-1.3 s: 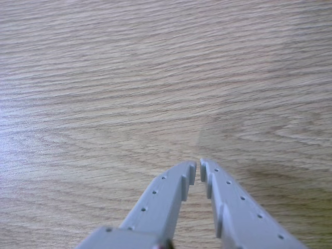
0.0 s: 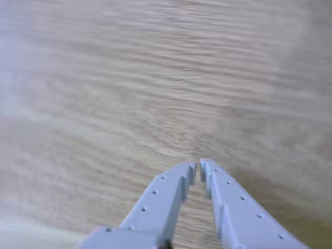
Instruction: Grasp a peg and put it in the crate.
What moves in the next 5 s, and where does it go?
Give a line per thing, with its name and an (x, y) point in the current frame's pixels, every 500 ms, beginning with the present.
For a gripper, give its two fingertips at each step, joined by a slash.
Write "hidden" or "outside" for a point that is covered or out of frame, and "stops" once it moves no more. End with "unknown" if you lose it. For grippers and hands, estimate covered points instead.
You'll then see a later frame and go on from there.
blue peg: hidden (215, 83) (173, 121) (165, 143) (157, 165) (180, 171) (193, 173) stops
white robot gripper: (194, 163)/(203, 160) (193, 163)/(203, 160) (180, 162)/(203, 160) (162, 160)/(203, 160) (145, 159)/(203, 160) (168, 160)/(204, 160) (182, 162)/(204, 162) stops

